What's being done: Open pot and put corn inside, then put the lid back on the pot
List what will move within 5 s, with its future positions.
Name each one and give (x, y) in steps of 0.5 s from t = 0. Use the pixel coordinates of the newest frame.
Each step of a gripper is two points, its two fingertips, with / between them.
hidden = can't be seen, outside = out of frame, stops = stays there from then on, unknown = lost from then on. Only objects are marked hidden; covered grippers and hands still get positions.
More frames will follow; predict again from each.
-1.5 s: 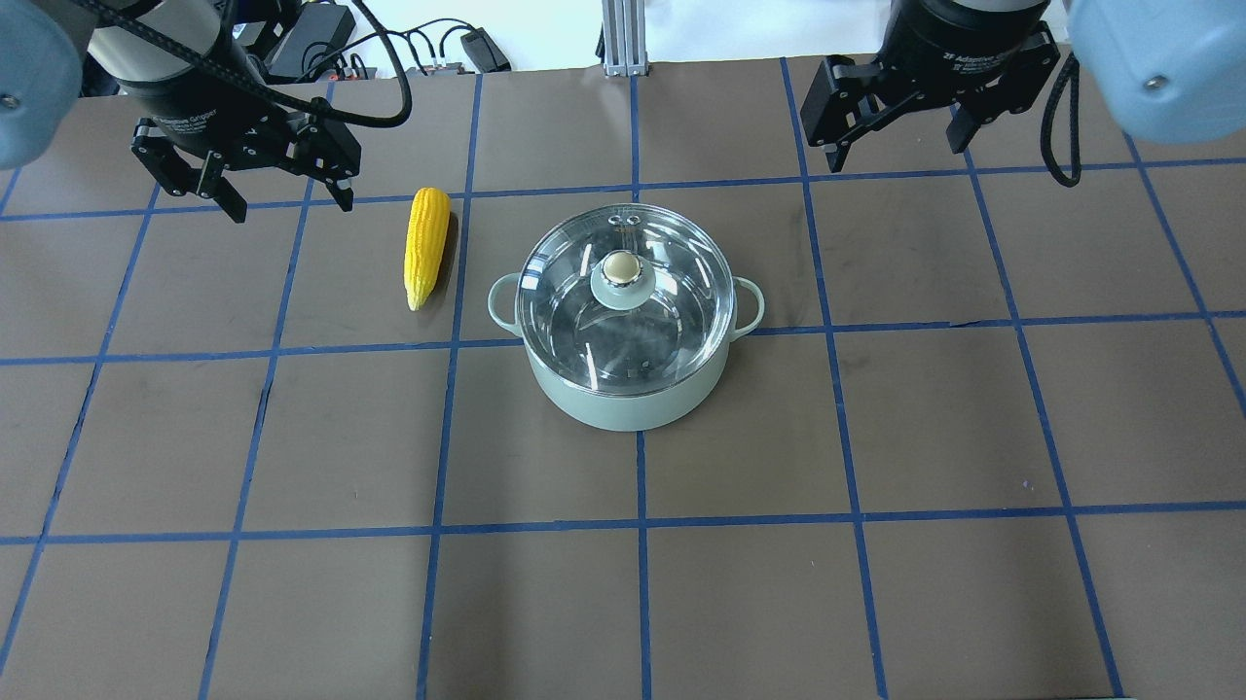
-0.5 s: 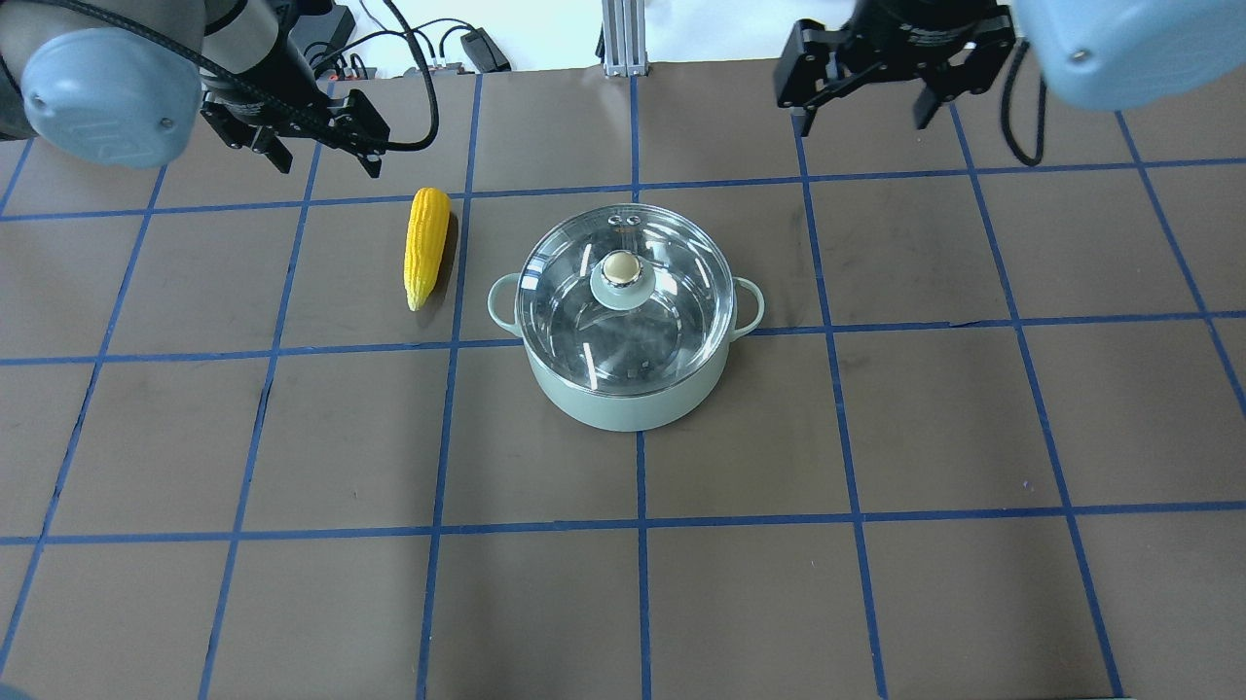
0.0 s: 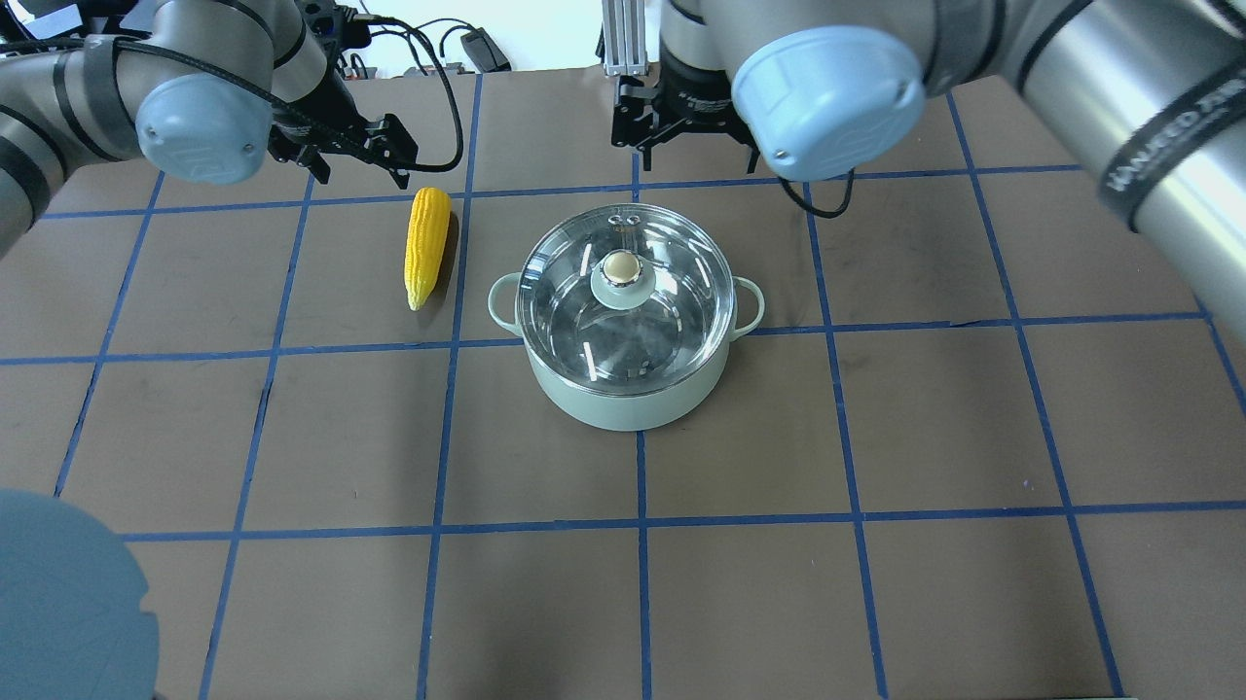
yellow corn cob: (426, 247) (424, 248) (422, 248) (418, 247) (382, 222) (347, 197) (345, 187) (496, 233) (597, 298) (623, 318) (631, 317)
glass pot lid with knob: (625, 296) (625, 296) (625, 296) (628, 294) (662, 270) (697, 246) (791, 213) (1041, 211) (1163, 240) stops
robot's left gripper: (318, 177)/(392, 180) (349, 203)/(415, 206) (371, 230)/(433, 231) (387, 243)/(429, 243) (375, 226)/(405, 226) (342, 196)/(368, 197) (348, 185)/(378, 184) (502, 216)/(532, 213) (594, 291)/(621, 289) (605, 304)/(631, 302) (611, 294)/(637, 292)
robot's right gripper: (647, 193)/(736, 191) (602, 263)/(681, 262) (597, 292)/(676, 292) (593, 300)/(664, 302) (596, 308)/(638, 310) (628, 265)/(672, 265) (825, 180)/(873, 176) (1048, 160)/(1098, 156) (1140, 199)/(1193, 197) (1133, 201)/(1186, 200) (1126, 199)/(1178, 197)

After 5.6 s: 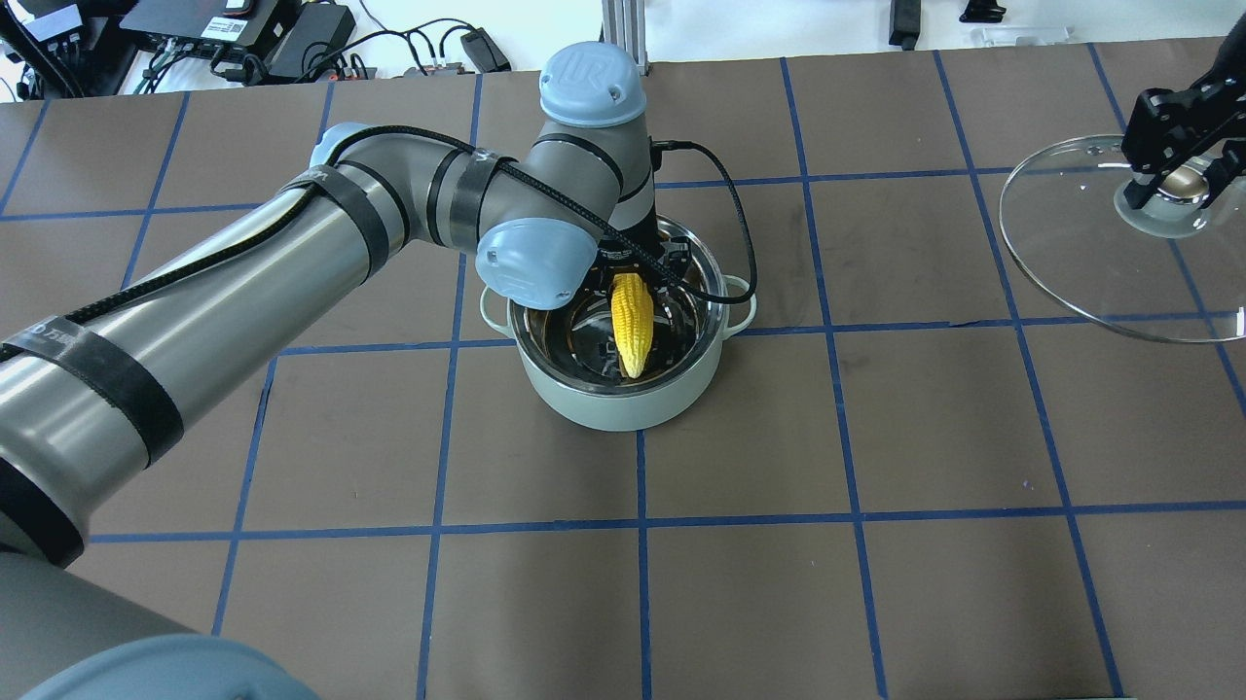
glass pot lid with knob: (1151, 237) (1127, 241) (1039, 237) (951, 232) (802, 246) (667, 272) (606, 291) (612, 288) (614, 292) stops
robot's left gripper: (607, 292)/(640, 289) (583, 282)/(657, 275) (547, 244)/(627, 233) (395, 167)/(483, 154) (276, 126)/(374, 114) (257, 123)/(358, 113) (257, 129)/(358, 118) stops
robot's right gripper: (1113, 194)/(1165, 191) (1093, 198)/(1144, 195) (1048, 198)/(1100, 196) (933, 203)/(985, 202) (750, 225)/(798, 224) (621, 290)/(666, 286) (586, 291)/(630, 291) (593, 289)/(637, 289) (595, 296)/(639, 297) stops

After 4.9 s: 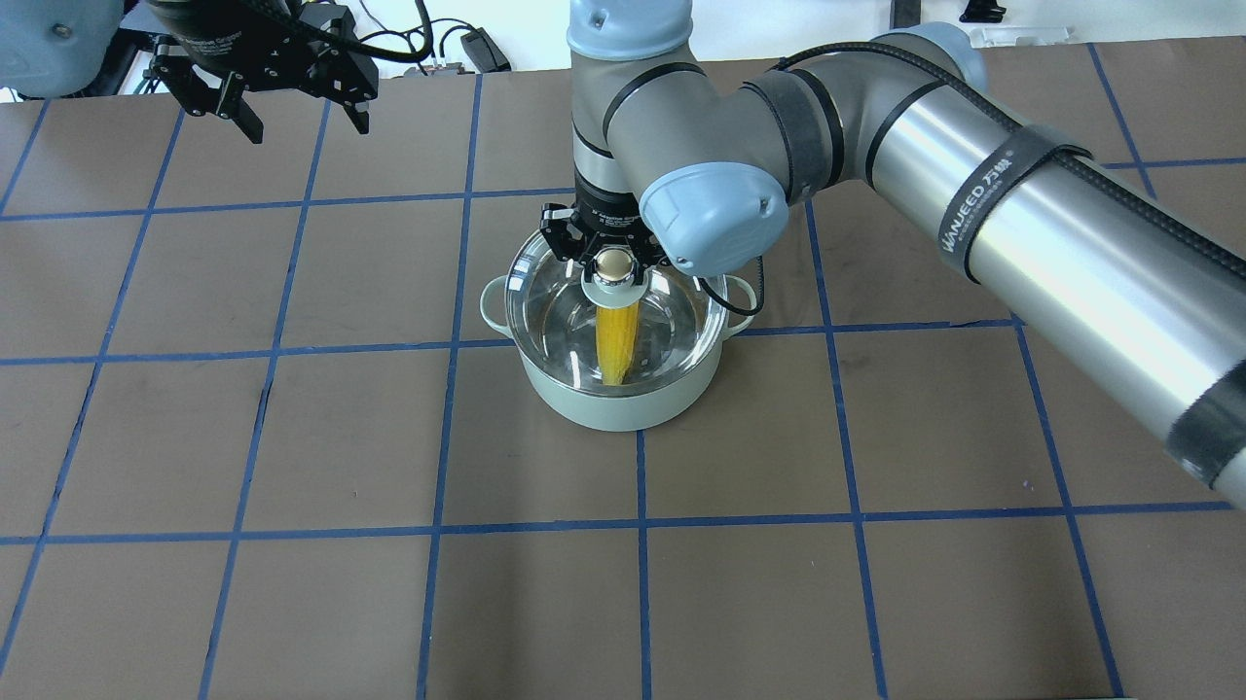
robot's right gripper: (598, 306)/(642, 306) (597, 304)/(640, 305) (597, 305)/(640, 305) (597, 306)/(640, 306) (597, 305)/(639, 305) (595, 303)/(641, 304) (591, 301)/(646, 302) (622, 261)/(685, 261) (737, 229)/(812, 220) (828, 210)/(912, 187) (841, 207)/(927, 181)

